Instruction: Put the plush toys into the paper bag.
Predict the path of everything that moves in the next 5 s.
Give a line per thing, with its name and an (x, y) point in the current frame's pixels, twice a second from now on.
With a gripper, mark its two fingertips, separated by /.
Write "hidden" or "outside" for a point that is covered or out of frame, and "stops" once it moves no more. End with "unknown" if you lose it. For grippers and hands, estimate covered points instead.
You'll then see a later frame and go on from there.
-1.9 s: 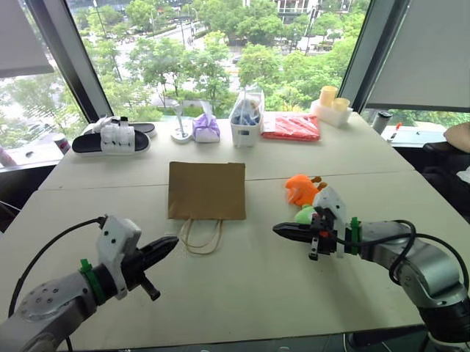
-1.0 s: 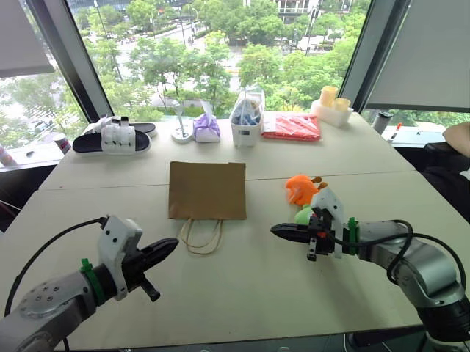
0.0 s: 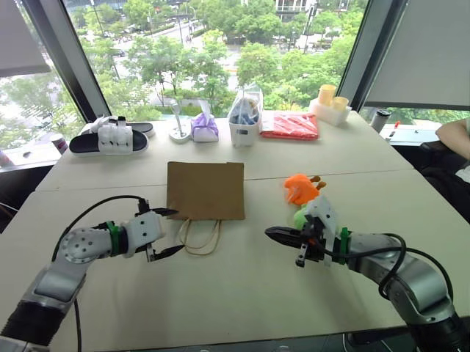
brown paper bag: (207, 192) (207, 192) (210, 199) (211, 204) (209, 202) (211, 202) (213, 204) (214, 204) (214, 203) (214, 206) (208, 208)
green plush toy: (311, 220) (311, 220) (311, 220) (311, 220) (311, 220) (311, 220) (311, 220) (314, 212) (293, 199) (243, 210) (227, 226)
left gripper: (178, 212)/(185, 246) (196, 220)/(197, 230) (216, 210)/(217, 213) (212, 179)/(213, 181) (205, 161)/(206, 163) (210, 171)/(211, 173) (217, 182)/(218, 184) (217, 178)/(218, 180) (217, 164)/(218, 166) (227, 161)/(228, 164) (230, 160)/(231, 162)
right gripper: (264, 232)/(266, 230) (267, 233)/(269, 231) (237, 229)/(238, 226) (214, 224)/(215, 222) (214, 223)/(216, 221) (224, 219)/(225, 217) (275, 230)/(290, 213) (300, 220)/(310, 207) (284, 202)/(289, 192) (235, 214)/(240, 205) (204, 224)/(210, 215)

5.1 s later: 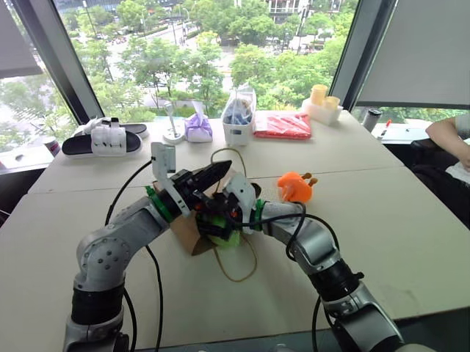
green plush toy: (223, 230) (225, 221) (228, 210) (228, 210) (220, 211) (221, 212) (220, 214) (220, 214) (219, 213) (216, 212) (204, 211)
orange plush toy: (298, 188) (298, 188) (298, 188) (298, 188) (298, 188) (300, 186) (302, 183) (284, 195) (267, 207) (236, 217) (210, 204)
left gripper: (231, 160)/(231, 162) (229, 166)/(229, 168) (226, 175)/(227, 177) (225, 174)/(226, 176) (235, 180)/(236, 182) (233, 183)/(234, 185) (231, 186)/(232, 188) (229, 182)/(230, 184) (227, 177)/(228, 179) (228, 173)/(229, 176) (231, 168)/(232, 170)
right gripper: (198, 226)/(203, 216) (214, 227)/(224, 211) (233, 232)/(249, 208) (225, 233)/(243, 213) (208, 222)/(222, 207) (242, 208)/(257, 193) (285, 190)/(300, 176) (274, 203)/(285, 192) (263, 217)/(270, 208) (236, 228)/(240, 220) (206, 213)/(211, 205)

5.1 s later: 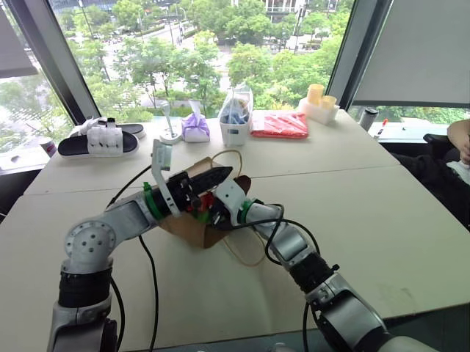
brown paper bag: (201, 204) (192, 215) (192, 215) (191, 215) (199, 210) (232, 191) (246, 196) (246, 207) stops
orange plush toy: (205, 201) hidden hidden hidden hidden hidden (238, 186) hidden (245, 200) (244, 199) hidden
left gripper: (232, 166)/(233, 169) (228, 188)/(228, 191) (227, 188)/(228, 190) (228, 188)/(229, 190) (224, 180)/(225, 182) (216, 154)/(217, 156) (214, 147)/(215, 149) (210, 173)/(217, 177) (195, 194)/(211, 202) (216, 214)/(236, 231) (232, 207)/(248, 219)
right gripper: (200, 210)/(205, 202) (200, 230)/(215, 210) (222, 237)/(237, 218) (240, 241)/(249, 226) (246, 224)/(248, 222) (263, 169)/(265, 167) (270, 147)/(271, 145) (283, 150)/(284, 146) (311, 131)/(310, 126) (265, 198)/(267, 196) (254, 202)/(256, 199)

